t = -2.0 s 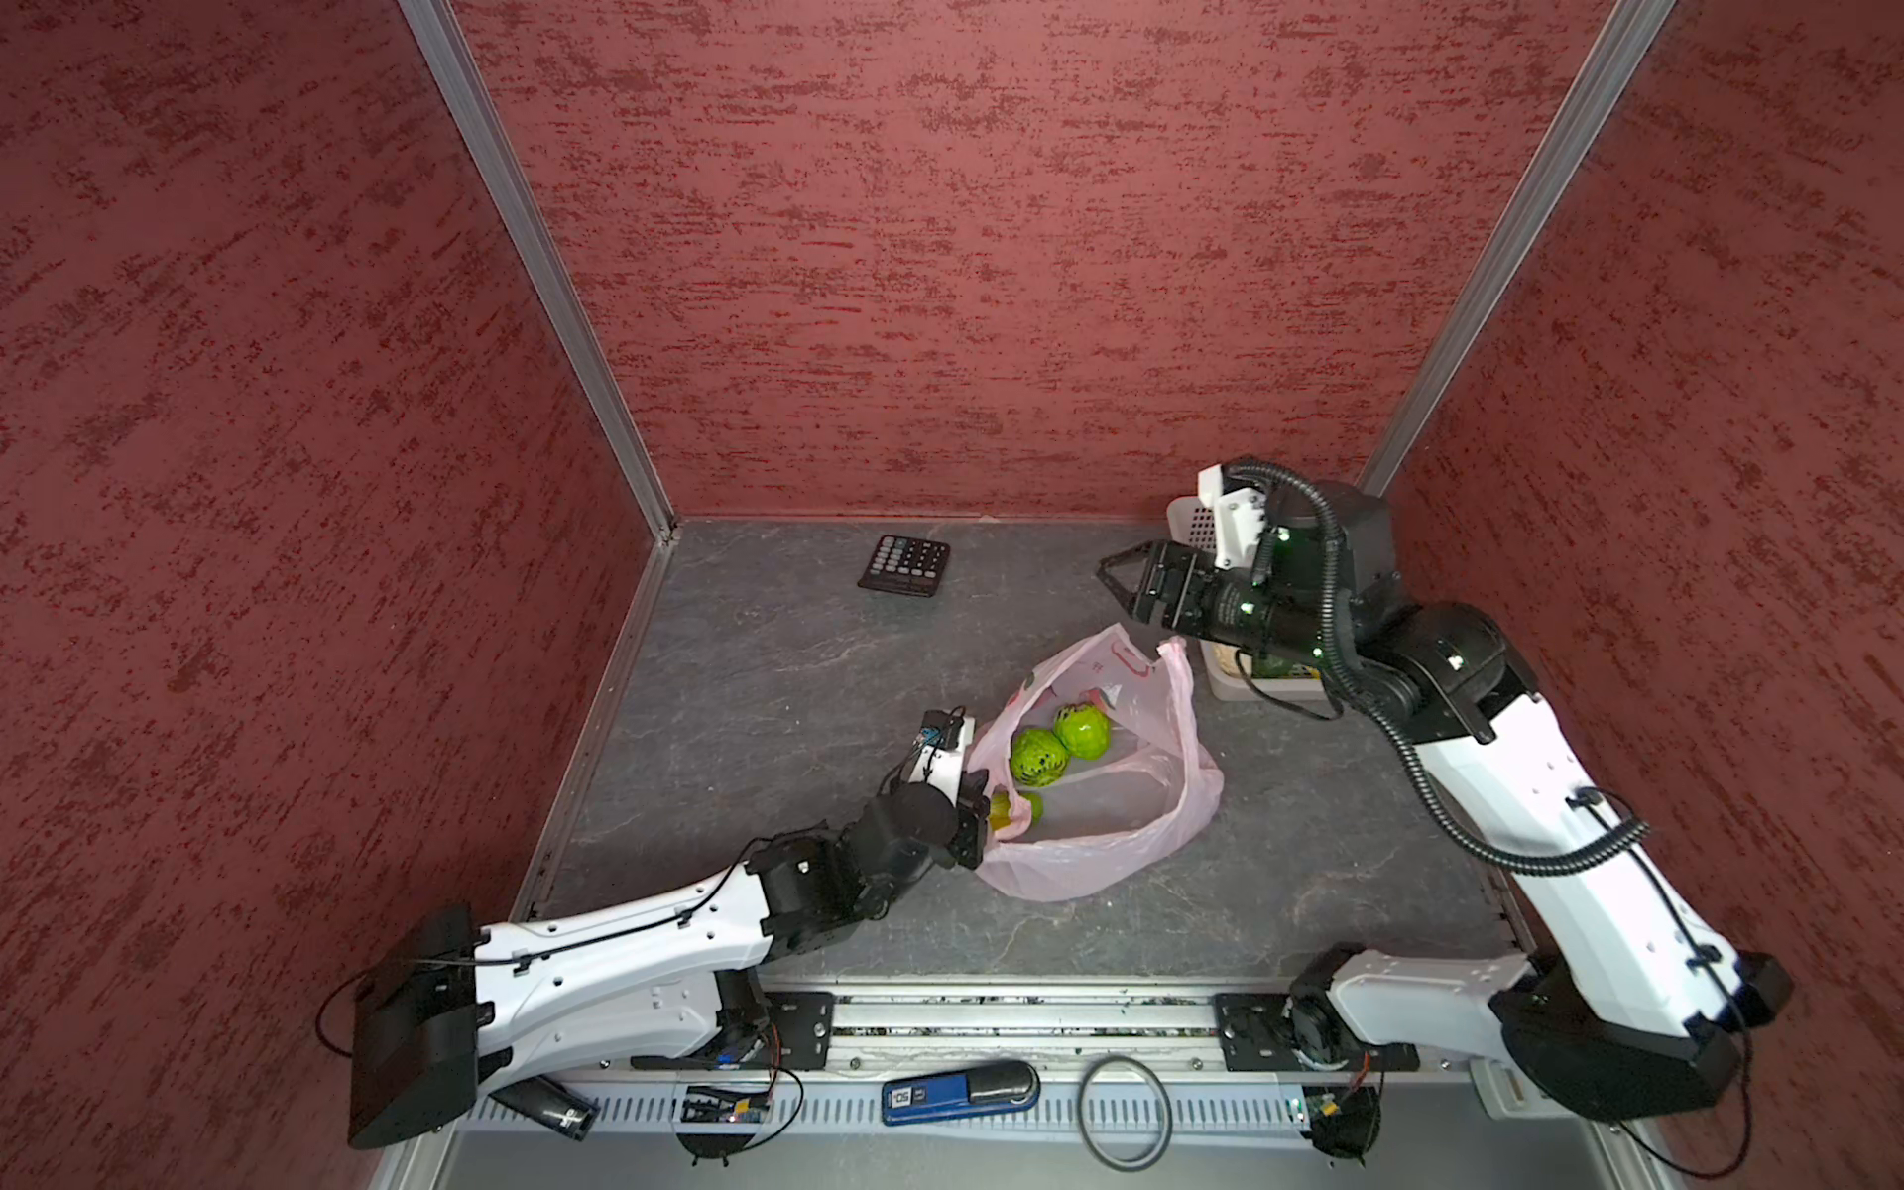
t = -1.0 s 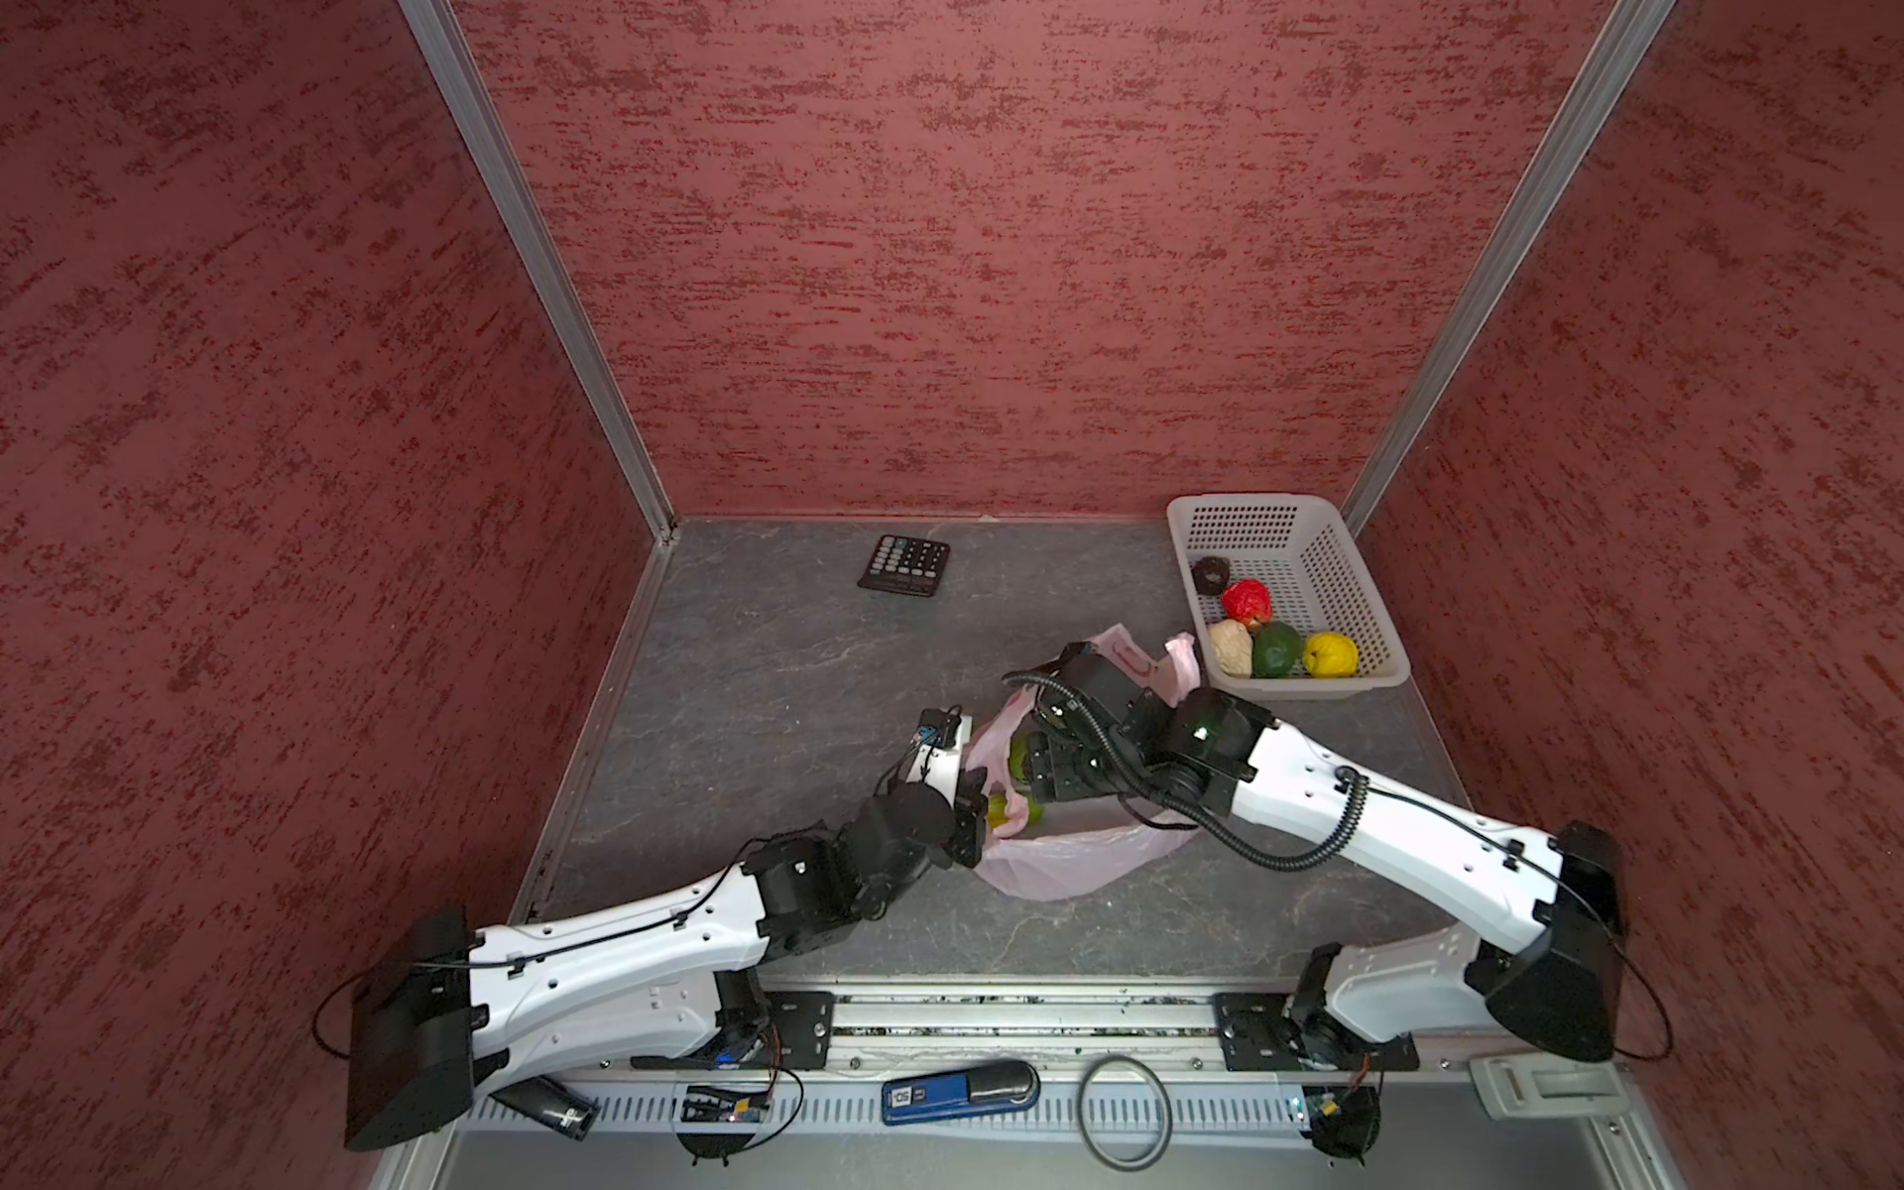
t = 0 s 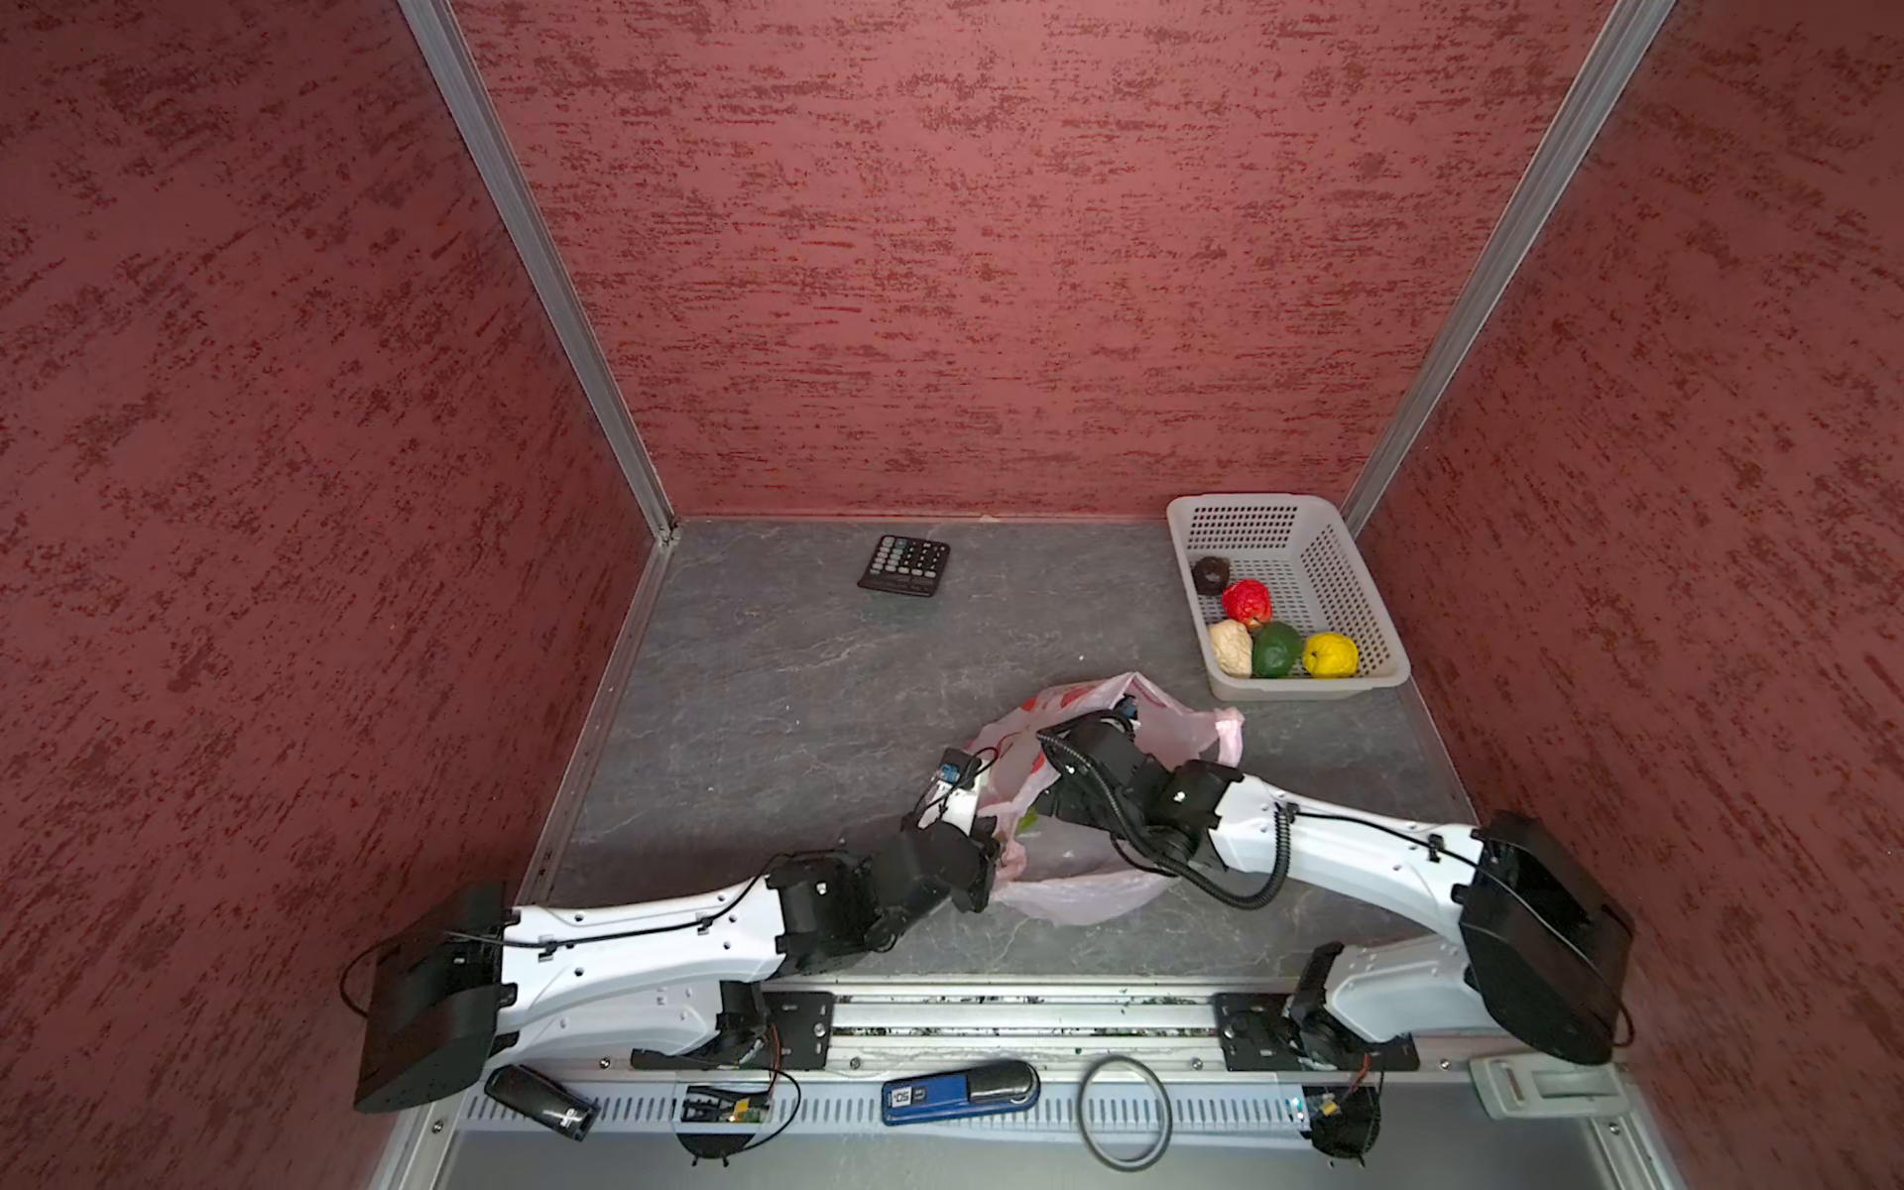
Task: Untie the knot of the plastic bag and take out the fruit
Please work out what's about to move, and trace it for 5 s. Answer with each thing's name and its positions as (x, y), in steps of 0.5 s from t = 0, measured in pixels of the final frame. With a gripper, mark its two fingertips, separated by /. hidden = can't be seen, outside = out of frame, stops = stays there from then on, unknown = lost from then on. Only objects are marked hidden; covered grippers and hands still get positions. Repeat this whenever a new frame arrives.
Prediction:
green fruit with dark markings: hidden hidden hidden hidden hidden (1032, 729) hidden hidden (1285, 604) (1278, 592) hidden
robot's left gripper: (993, 822)/(995, 823) (976, 795)/(977, 796) (975, 792)/(977, 792) (972, 785)/(973, 785) (972, 777)/(973, 777) (979, 765)/(981, 766) (982, 754)/(983, 755) (968, 743)/(970, 743) stops
robot's right gripper: (1040, 780)/(1105, 794) (1014, 747)/(1076, 771) (1014, 733)/(1053, 753) (1014, 717)/(1054, 737) (1008, 731)/(1054, 746) (1010, 705)/(1056, 720) (1058, 571)/(1102, 593) (1191, 519)/(1233, 547) (1267, 571)/(1305, 599) (1278, 569)/(1329, 605) (1273, 561)/(1327, 596)

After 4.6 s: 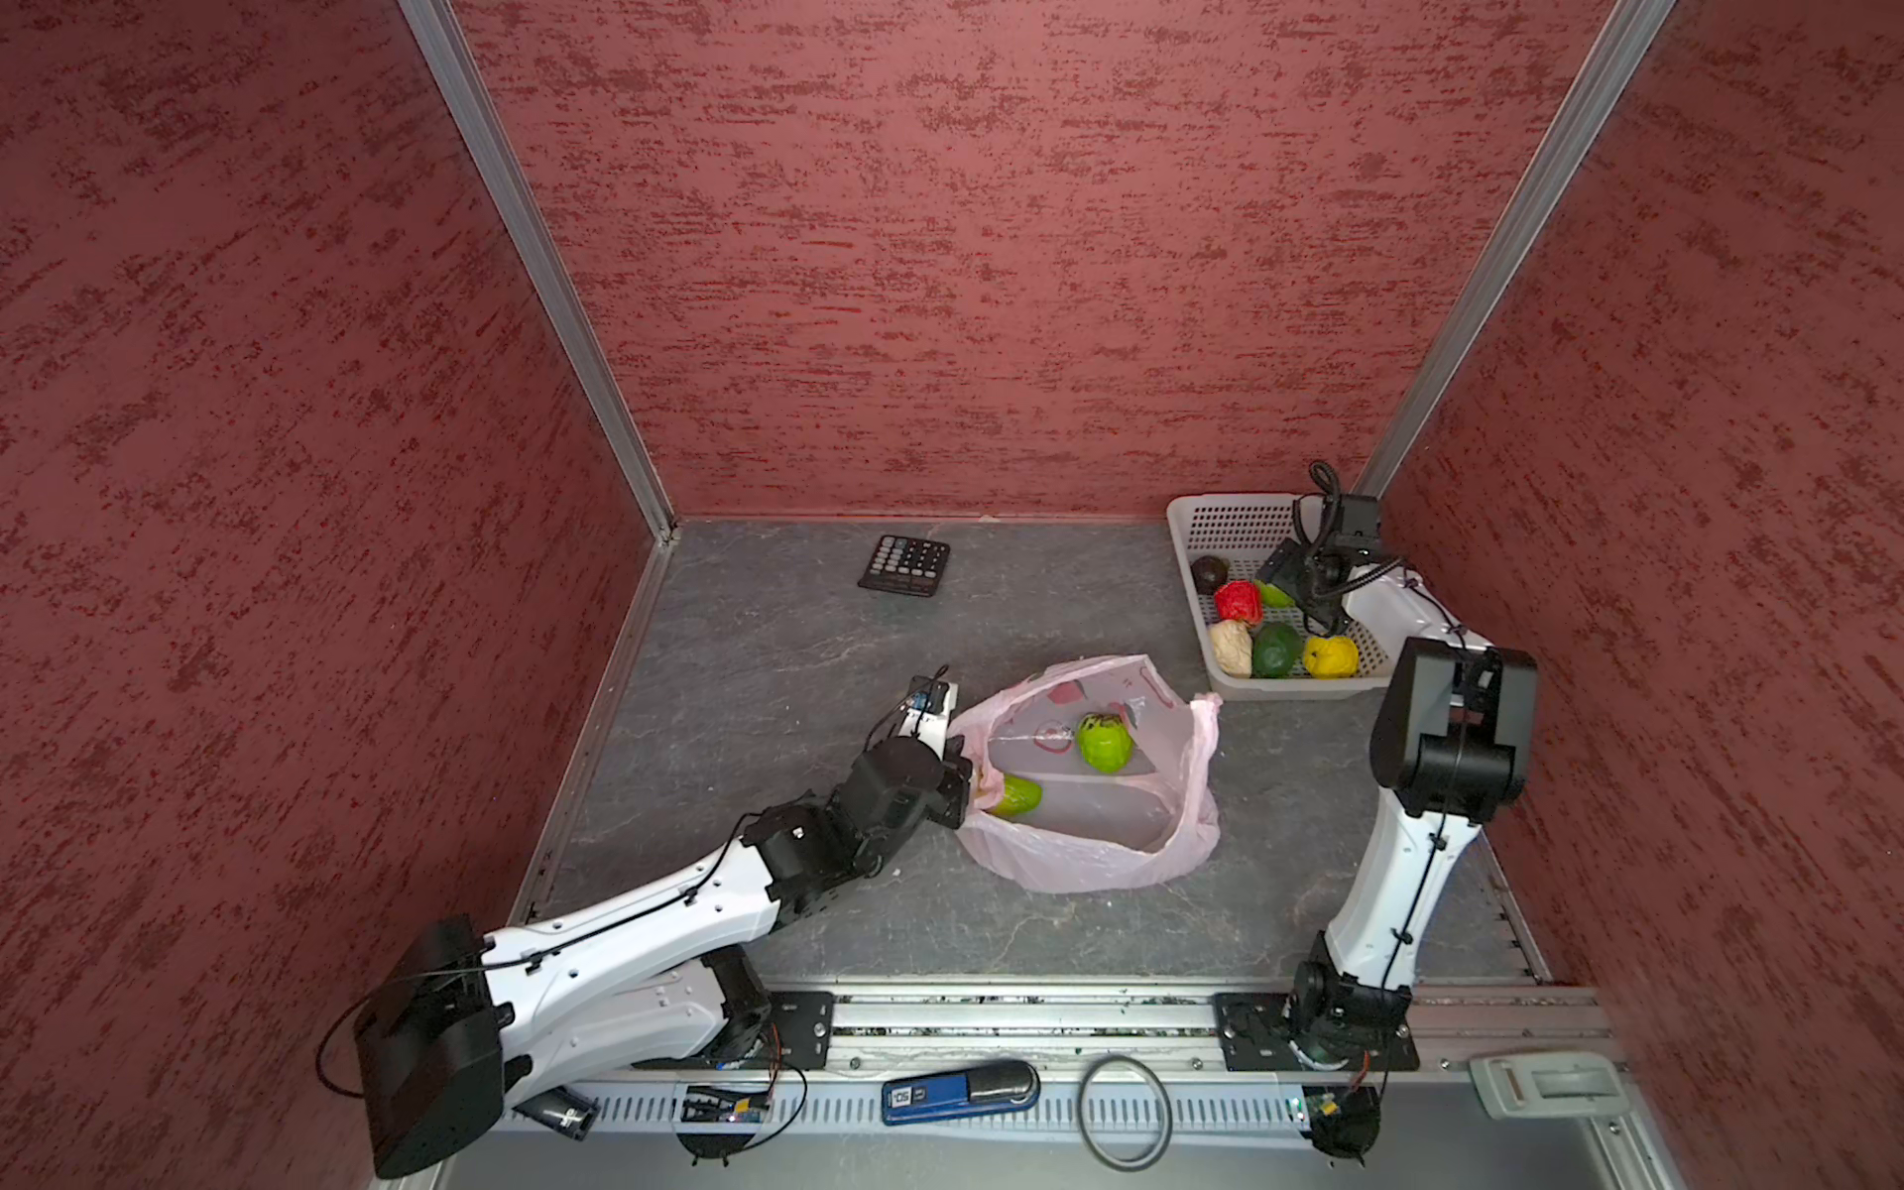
robot's left gripper: (961, 740)/(962, 741) (962, 740)/(963, 740) (971, 730)/(973, 730) (978, 728)/(979, 728) (980, 729)/(981, 730) (991, 730)/(992, 730) (1014, 754)/(1015, 755) stops
robot's right gripper: (1278, 570)/(1329, 606) (1263, 549)/(1318, 583) (1112, 541)/(1174, 561) (1009, 621)/(1078, 631) (1035, 746)/(1107, 749) (1054, 813)/(1122, 805) (1050, 767)/(1116, 777) (1076, 726)/(1136, 756) (1077, 720)/(1136, 755) (1091, 712)/(1122, 728) (1069, 694)/(1107, 713)

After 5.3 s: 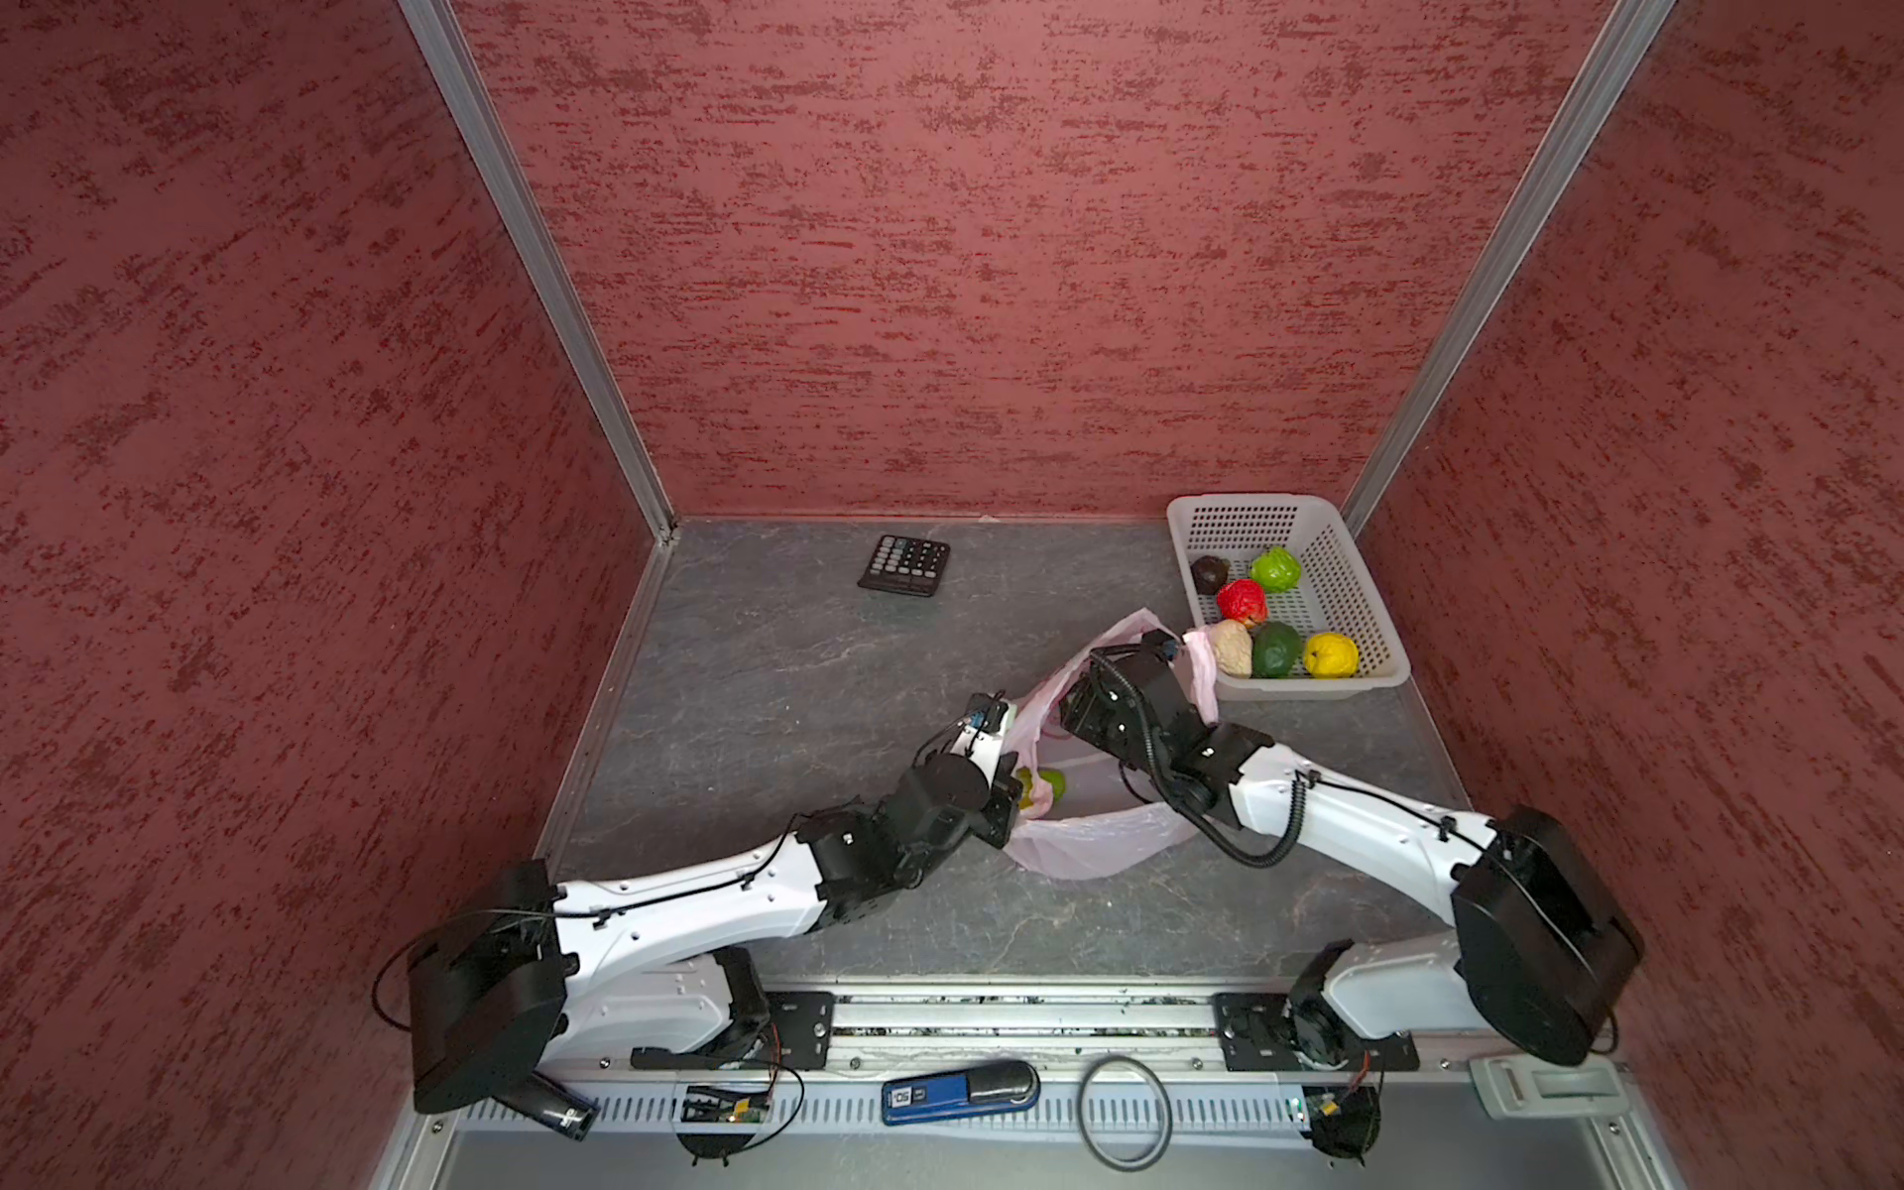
round bright green fruit: hidden hidden (1065, 666) (1114, 602) (1235, 547) hidden hidden hidden (1306, 607) hidden (1306, 607)
robot's right gripper: (1064, 693)/(1101, 713) (1028, 714)/(1069, 728) (1035, 707)/(1079, 720) (1088, 599)/(1133, 618) (1222, 526)/(1264, 553) (1293, 552)/(1328, 583) (1304, 572)/(1338, 601) (1298, 569)/(1343, 605) (1285, 549)/(1335, 584) (1150, 562)/(1207, 584) (1028, 598)/(1085, 613)

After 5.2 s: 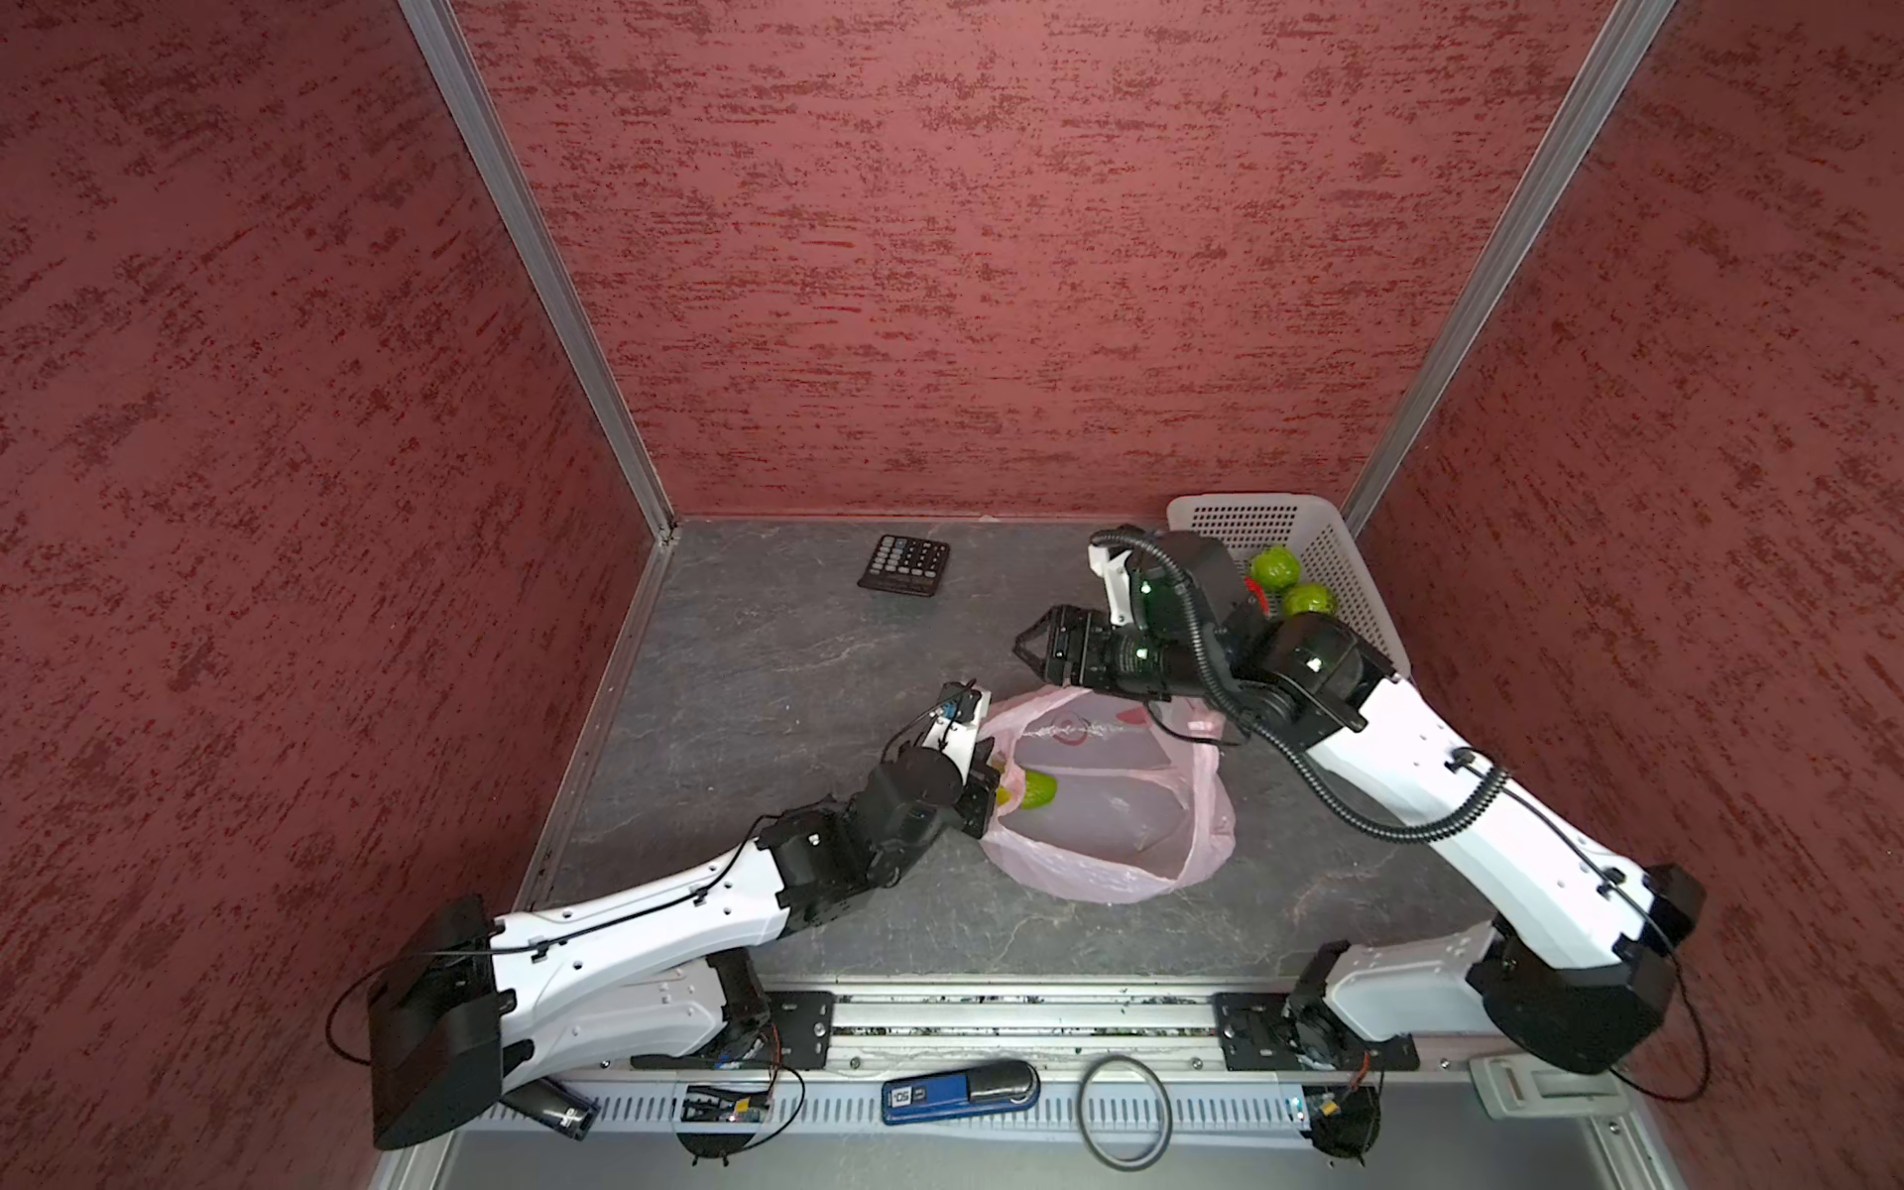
pink plastic bag: (1104, 794) (1101, 791) (1090, 799) (1075, 800) (1060, 792) (1046, 778) (1034, 764) stops
robot's left gripper: (991, 743)/(992, 743) (985, 748)/(986, 748) (977, 770)/(978, 770) (970, 781)/(971, 781) (979, 782)/(980, 783) (976, 787)/(977, 788) (963, 783)/(965, 784) (978, 769)/(979, 770) (982, 778)/(983, 779) (969, 776)/(970, 776) (965, 779)/(966, 780)
robot's right gripper: (1018, 644)/(1076, 656) (1045, 778)/(1104, 782) (1050, 846)/(1106, 849) (1025, 861)/(1084, 862) (995, 789)/(1056, 808) (977, 774)/(1030, 808) (960, 756)/(996, 799) (958, 744)/(983, 790) (955, 739)/(972, 785) (966, 759)/(971, 777) (1002, 753)/(1005, 765)

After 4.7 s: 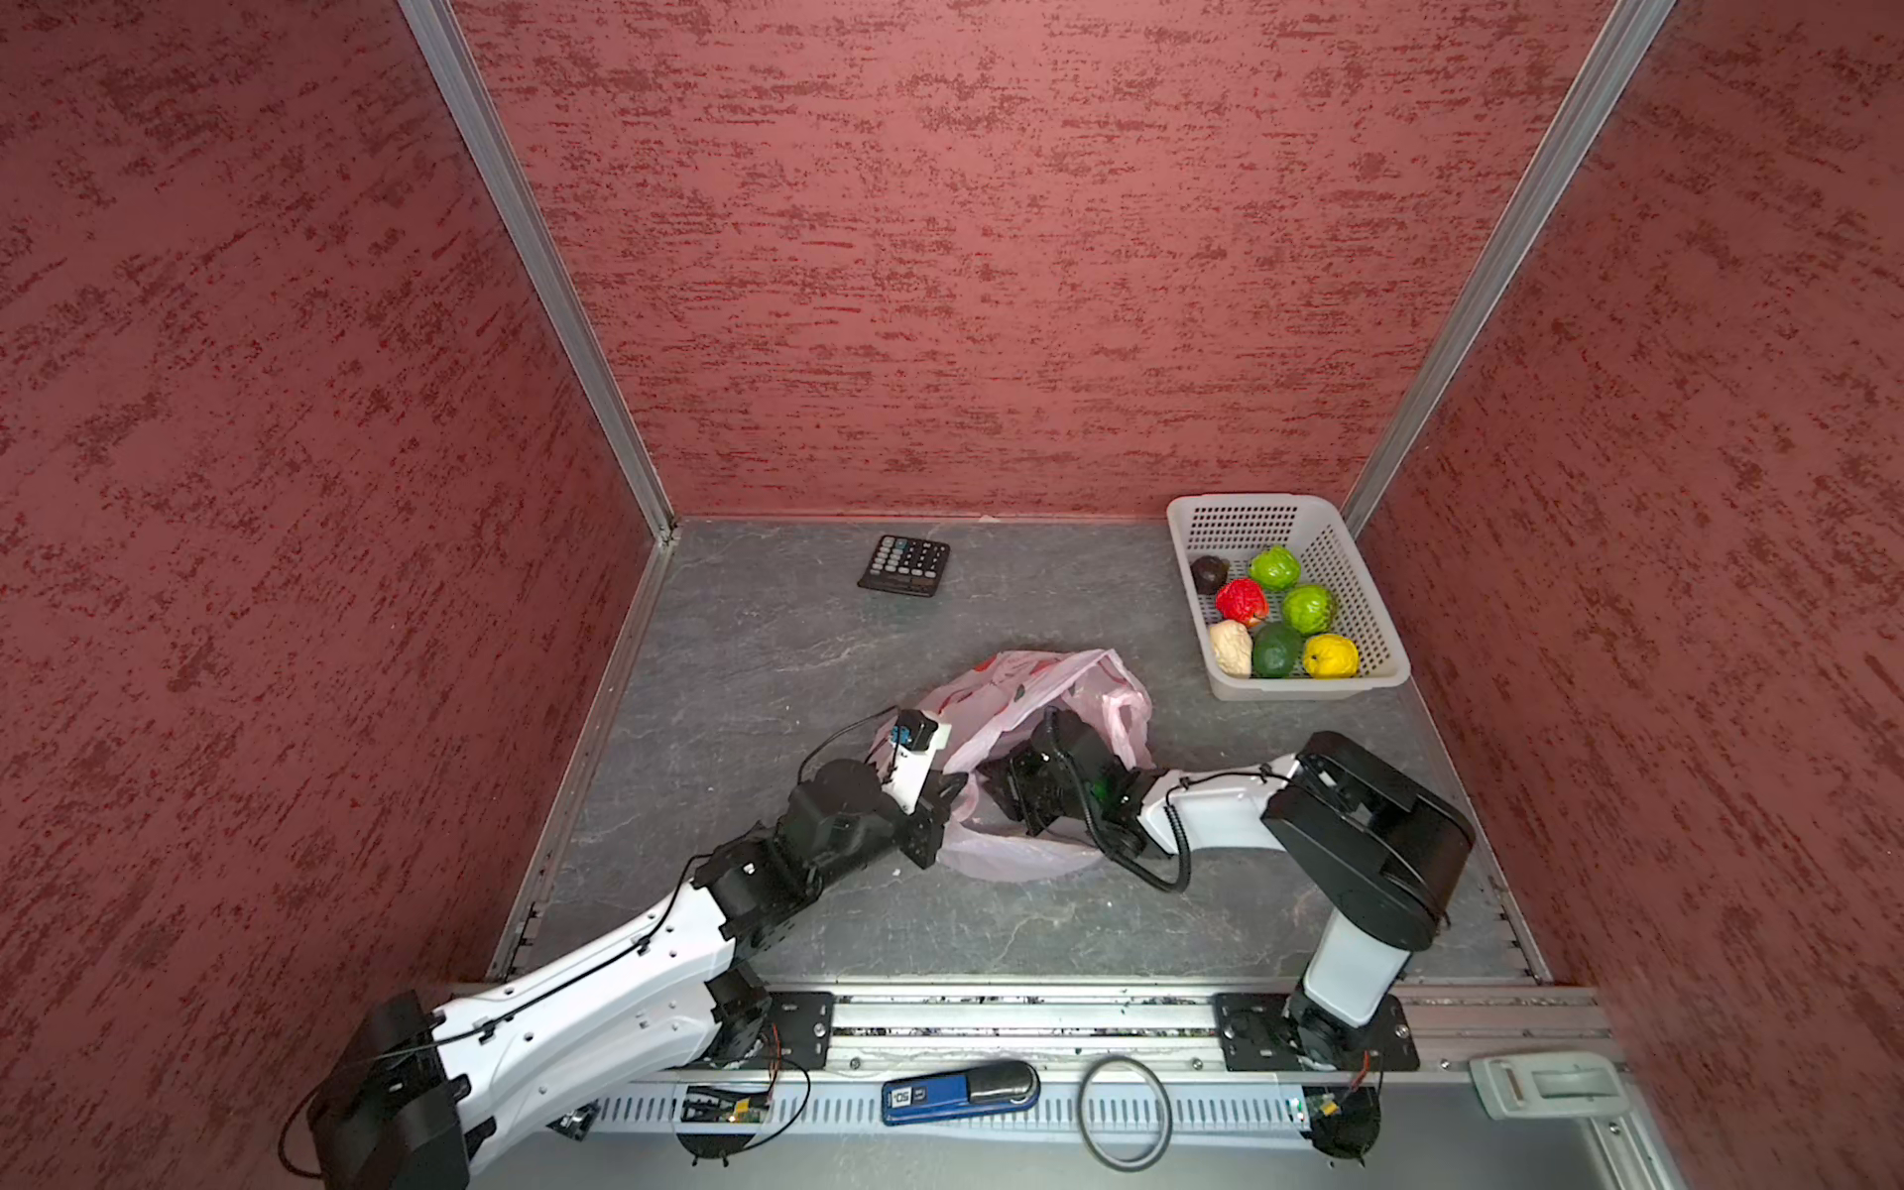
pink plastic bag: (1023, 759) (1029, 759) (1026, 751) (1023, 744) (1017, 740) (1051, 764) (1084, 785) stops
robot's left gripper: (965, 777)/(966, 778) (964, 784)/(965, 784) (961, 793)/(962, 794) (955, 772)/(956, 772) (952, 765)/(953, 766) (952, 786)/(954, 787) (968, 810)/(969, 811) stops
robot's right gripper: (982, 764)/(987, 780) (1003, 753)/(1010, 770) (964, 735)/(995, 764) (936, 762)/(987, 791) (922, 772)/(984, 789) (991, 779)/(1052, 798) (1009, 794)/(1073, 804) (1021, 813)/(1085, 813) (1012, 802)/(1077, 787) (1024, 834)/(1074, 787) (1007, 816)/(1049, 761)

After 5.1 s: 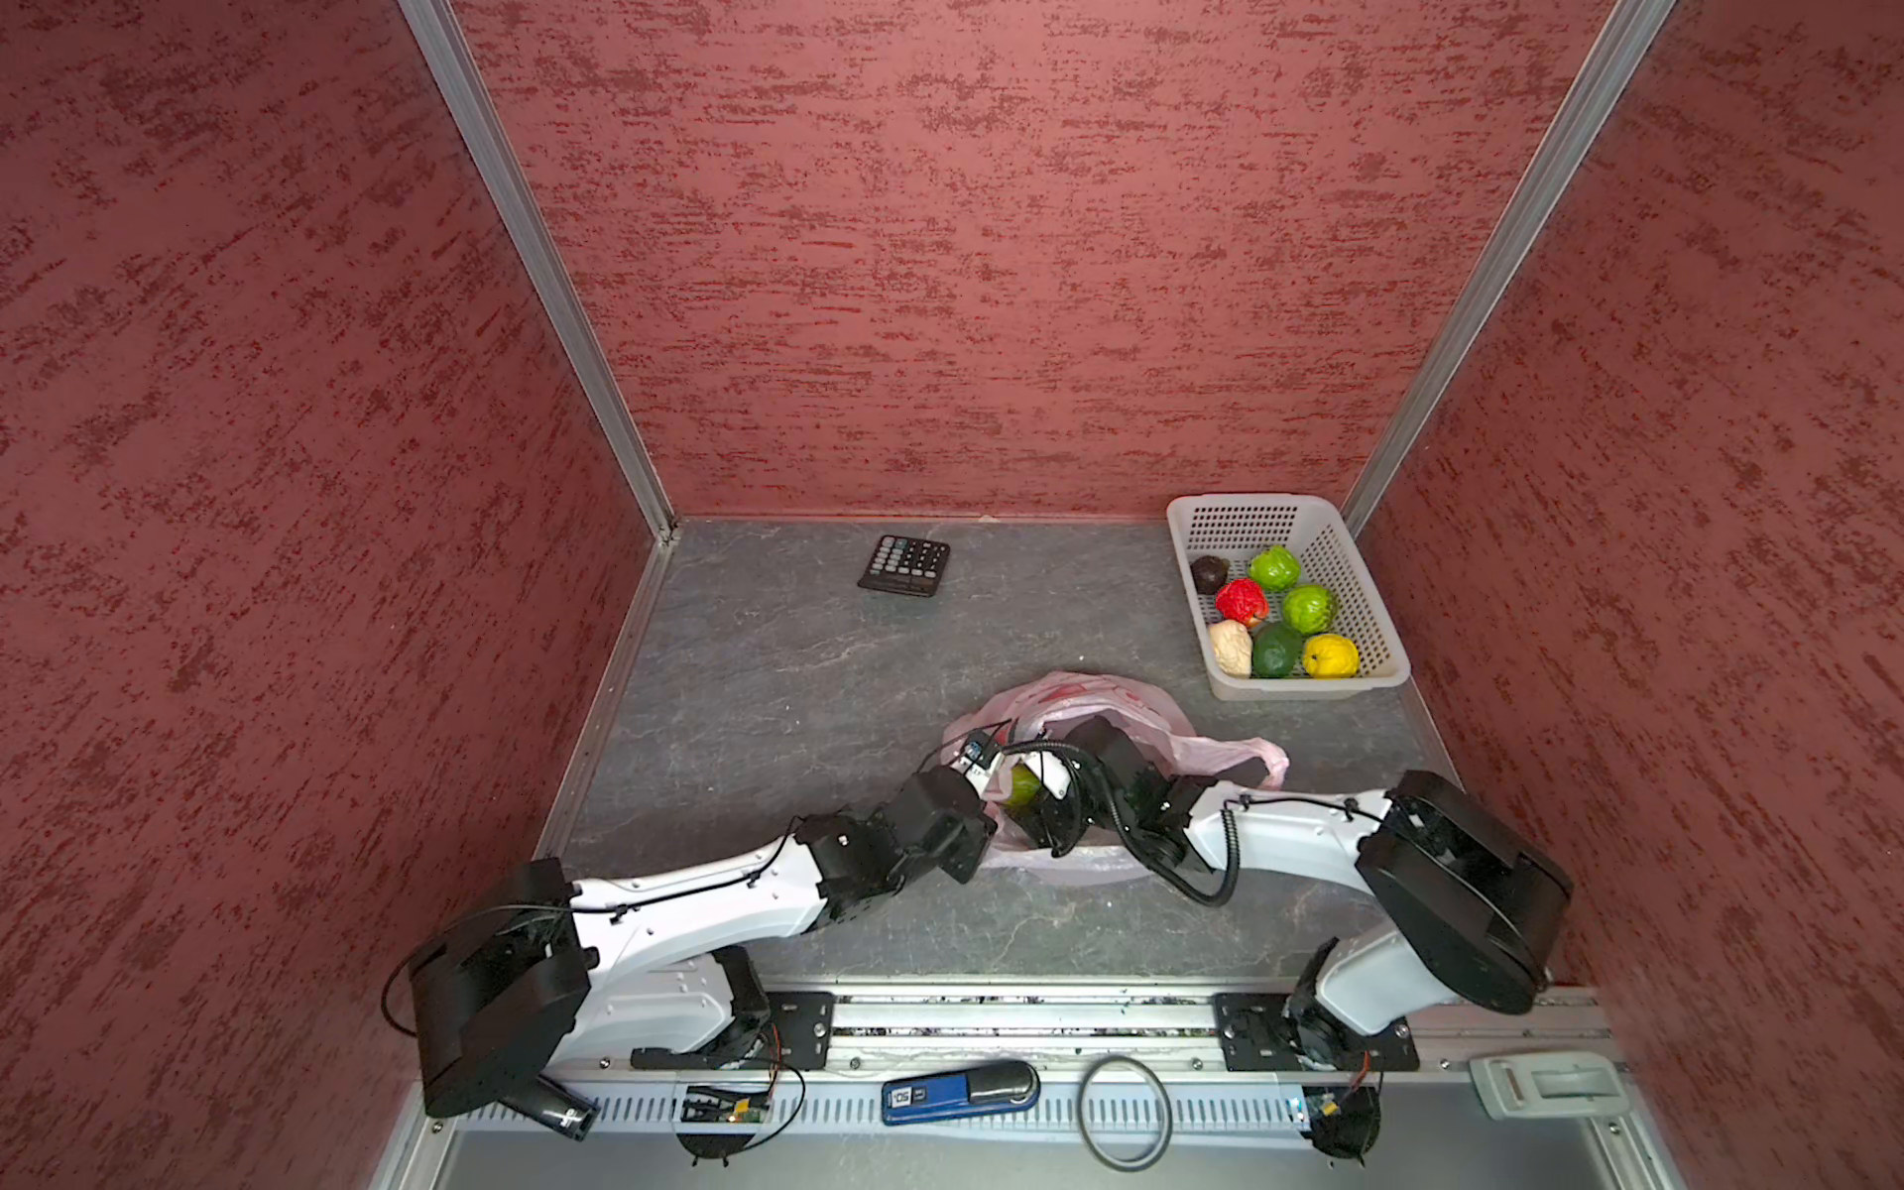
pink plastic bag: (1089, 779) (1085, 775) (1083, 768) (1083, 758) (1080, 746) (1066, 732) (1060, 732) (1062, 732) (1062, 732) (1062, 732) (1064, 716)
yellow-green mango: (1029, 788) (1029, 784) (1031, 777) (1033, 769) (1036, 759) (1045, 731) (1080, 649) (1184, 559) (1226, 559) (1253, 582) (1252, 590)
robot's left gripper: (982, 806)/(983, 807) (983, 803)/(984, 804) (982, 801)/(983, 802) (981, 795)/(982, 796) (971, 756)/(973, 757) (962, 746)/(964, 746) (972, 764)/(973, 765) (967, 772)/(968, 773) (963, 774)/(964, 774) (965, 776)/(967, 776) (957, 746)/(958, 746)
robot's right gripper: (1009, 812)/(1049, 758) (1011, 799)/(1031, 770) (1014, 792)/(1031, 769) (1026, 790)/(1044, 768) (1037, 780)/(1058, 761) (1051, 763)/(1074, 745) (1078, 666)/(1105, 654) (1174, 565)/(1203, 564) (1253, 585)/(1279, 593) (1254, 580)/(1305, 597) (1259, 568)/(1318, 591)

